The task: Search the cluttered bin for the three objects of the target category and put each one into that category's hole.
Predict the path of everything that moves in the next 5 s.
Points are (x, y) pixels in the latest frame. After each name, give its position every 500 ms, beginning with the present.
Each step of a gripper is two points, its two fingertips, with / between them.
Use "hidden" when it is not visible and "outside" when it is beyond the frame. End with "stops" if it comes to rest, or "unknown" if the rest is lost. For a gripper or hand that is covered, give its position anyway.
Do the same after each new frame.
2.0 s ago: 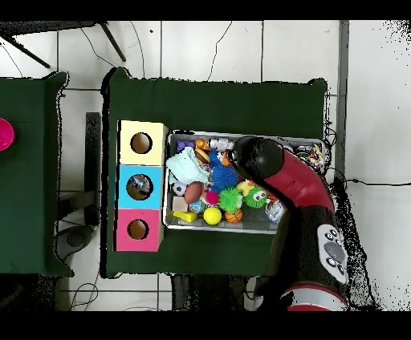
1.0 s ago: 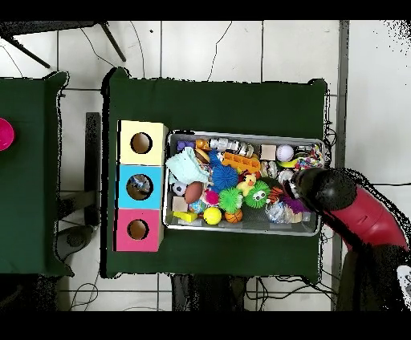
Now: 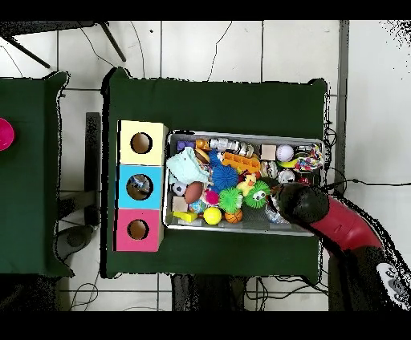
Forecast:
gripper: (274, 197)/(285, 191) (267, 199)/(277, 193) (261, 208)/(270, 201) (264, 211)/(273, 204) (268, 216)/(278, 209) (277, 212)/(286, 205) (280, 213)/(290, 206) (281, 215)/(290, 208) stops

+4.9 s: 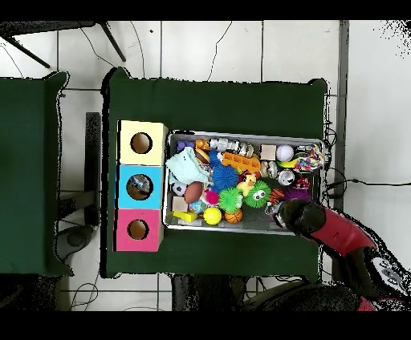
gripper: (280, 216)/(289, 210) (282, 213)/(291, 207) (281, 211)/(291, 206) (281, 210)/(291, 205) (283, 207)/(288, 204) (283, 207)/(288, 203) (284, 207)/(288, 204) (282, 207)/(284, 205) (286, 200)/(286, 200) (283, 193)/(283, 193) (276, 196)/(287, 189)

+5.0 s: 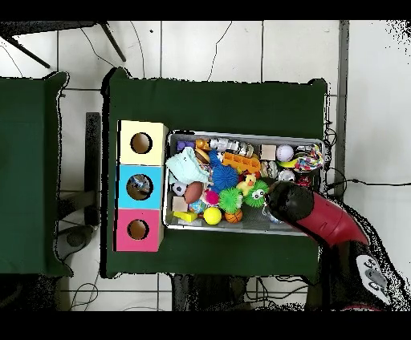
gripper: (276, 196)/(287, 189) (275, 202)/(286, 196) (267, 213)/(277, 207) (263, 222)/(272, 215) (266, 220)/(275, 213) (269, 221)/(278, 214) (272, 221)/(280, 213) (275, 220)/(283, 212) (276, 220)/(284, 211) (278, 218)/(286, 209) (284, 213)/(290, 207)

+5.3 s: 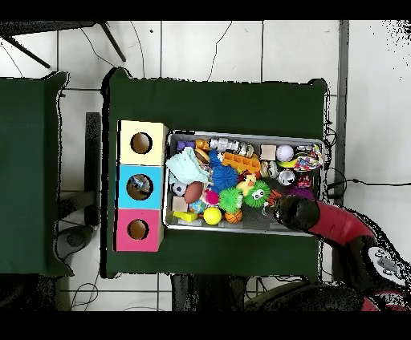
gripper: (284, 209)/(287, 207) (284, 209)/(286, 206) (284, 209)/(286, 206) (279, 206)/(280, 205) (276, 199)/(276, 199) (270, 197)/(270, 197) (273, 201)/(273, 201) (275, 195)/(275, 195) (268, 181)/(268, 181) (255, 171)/(255, 171) (258, 169)/(258, 169)

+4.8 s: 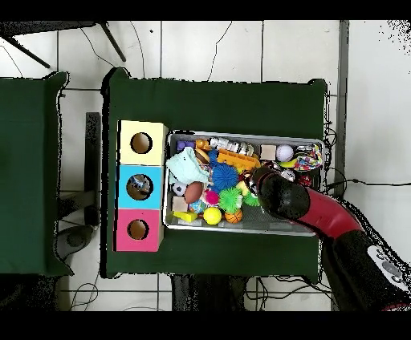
gripper: (255, 170)/(255, 170) (276, 170)/(276, 170) (296, 182)/(296, 182) (295, 189)/(297, 188) (295, 196)/(305, 189) (311, 197)/(321, 189) (311, 196)/(321, 188) (309, 196)/(319, 188) (303, 200)/(311, 192) (298, 207)/(306, 199) (295, 208)/(303, 200)

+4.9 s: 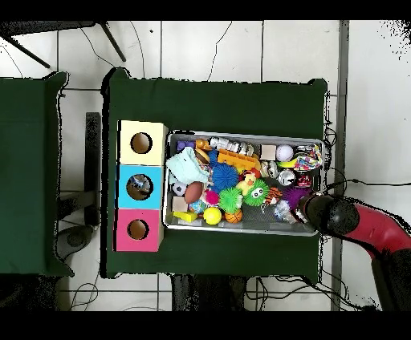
purple spiky ball: (295, 196) (296, 196) (296, 196) (295, 195) (295, 193) (295, 192) (293, 189) (281, 179) (265, 166) (233, 160) (223, 152)
gripper: (295, 208)/(303, 200) (296, 209)/(305, 201) (299, 207)/(307, 198) (297, 203)/(305, 194) (297, 202)/(302, 197) (300, 197)/(300, 197) (300, 191)/(300, 191) (293, 182)/(293, 182) (273, 169)/(273, 169) (246, 164)/(246, 164) (234, 157)/(234, 157)

